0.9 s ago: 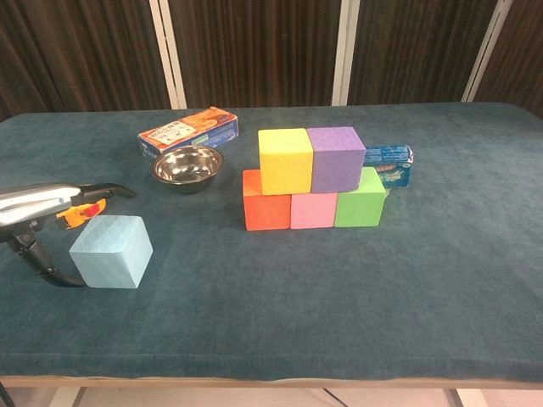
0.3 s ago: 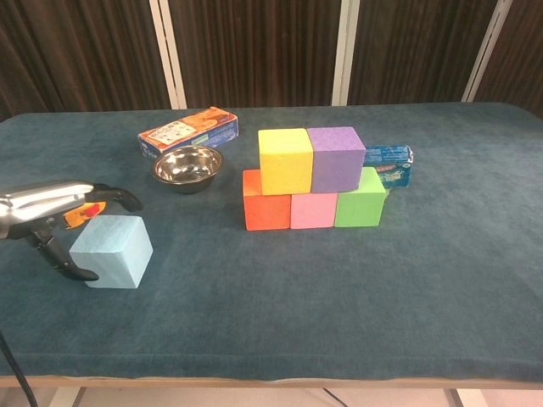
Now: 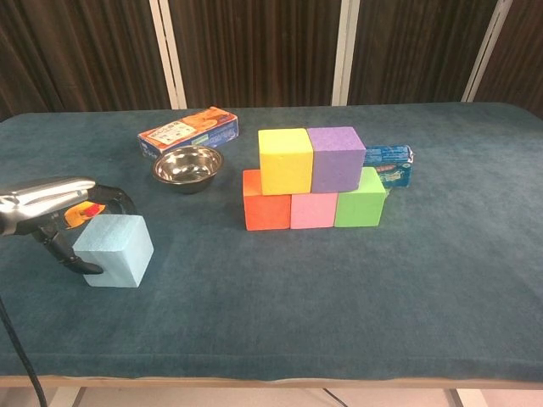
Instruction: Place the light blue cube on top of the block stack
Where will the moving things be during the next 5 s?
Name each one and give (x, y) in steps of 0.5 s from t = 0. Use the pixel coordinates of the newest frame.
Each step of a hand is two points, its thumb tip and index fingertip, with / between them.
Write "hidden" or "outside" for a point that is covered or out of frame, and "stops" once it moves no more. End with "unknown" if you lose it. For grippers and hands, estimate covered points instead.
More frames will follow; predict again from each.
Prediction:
light blue cube: (114, 250) (114, 233) (135, 149) (196, 78) (255, 65) (277, 79) (288, 93) (307, 106) (314, 109) stops
five-fingered robot hand: (102, 271)/(137, 220) (104, 254)/(133, 202) (128, 165)/(145, 115) (193, 90)/(201, 45) (253, 74)/(259, 34) (276, 88)/(281, 49) (288, 105)/(291, 64) (308, 118)/(311, 76) (314, 121)/(319, 79) (312, 123)/(320, 81) (311, 125)/(321, 82)

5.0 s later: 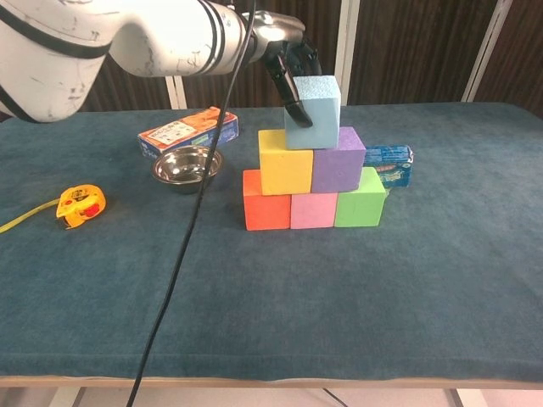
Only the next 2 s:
five-fingered robot hand: (311, 125)/(321, 82) (318, 120)/(317, 81) (322, 119)/(320, 81) (242, 88)/(238, 35) outside

